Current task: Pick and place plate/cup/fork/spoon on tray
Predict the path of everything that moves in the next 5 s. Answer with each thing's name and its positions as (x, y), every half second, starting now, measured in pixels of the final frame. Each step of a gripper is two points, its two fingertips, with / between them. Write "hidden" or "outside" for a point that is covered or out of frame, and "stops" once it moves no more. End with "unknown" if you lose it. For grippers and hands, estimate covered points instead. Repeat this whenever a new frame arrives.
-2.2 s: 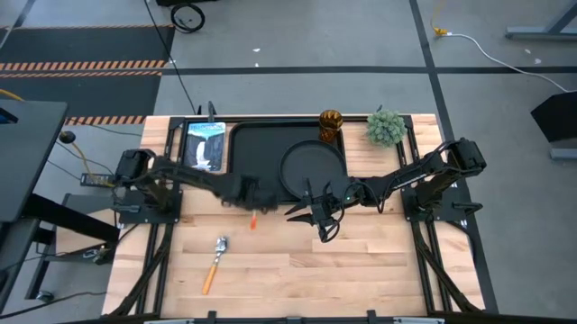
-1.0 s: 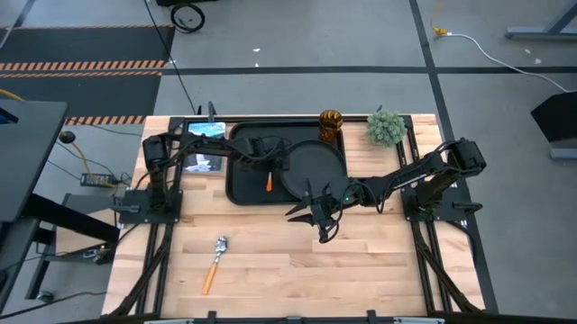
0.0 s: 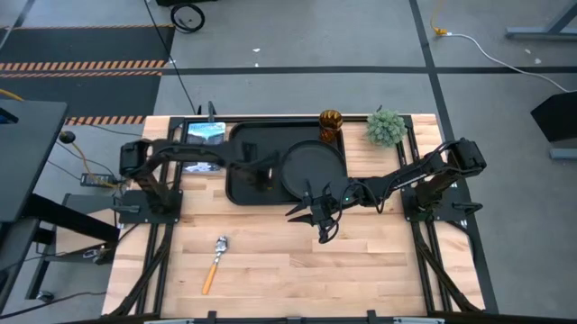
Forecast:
spoon with light orange handle: (215, 265) (215, 265) (215, 265) (209, 262) (206, 262) (206, 261) (208, 254) (215, 244) (228, 222) (240, 193) (251, 165)
robot's left gripper: (258, 186)/(264, 189) (240, 239)/(247, 243) (214, 259)/(221, 261) (215, 264)/(222, 266) (202, 262)/(209, 265) (202, 261)/(208, 264) (206, 259)/(208, 260) (212, 245)/(215, 246) (225, 225)/(227, 227) (241, 194)/(243, 195) (253, 163)/(255, 163)

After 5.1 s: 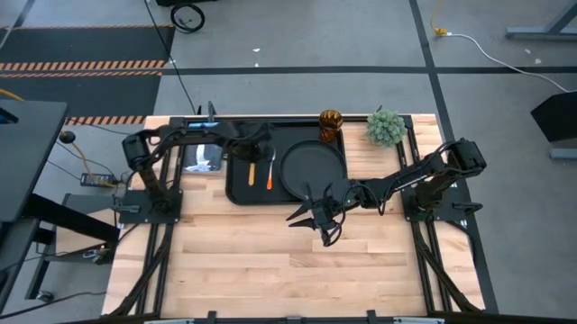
robot's left gripper: (253, 161)/(255, 161) (256, 165)/(259, 165) (255, 165)/(260, 164) (264, 150)/(270, 152) (273, 140)/(277, 143) (281, 134)/(283, 140) (282, 158)/(283, 164) (273, 178)/(274, 183) (260, 196)/(259, 200) (254, 221)/(253, 225) (254, 217)/(253, 220)
robot's right gripper: (289, 226)/(287, 221) (289, 226)/(287, 221) (289, 226)/(287, 221) (289, 226)/(287, 221) (293, 216)/(291, 211) (309, 173)/(308, 168) (336, 172)/(336, 167) (358, 171)/(357, 167) (364, 161)/(363, 158) stops

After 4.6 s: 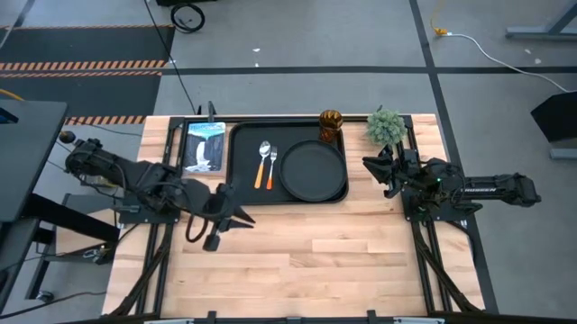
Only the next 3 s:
robot's left gripper: (253, 223)/(251, 226) (250, 215)/(249, 218) (219, 221)/(217, 225) (211, 212)/(210, 215) (218, 209)/(217, 212) stops

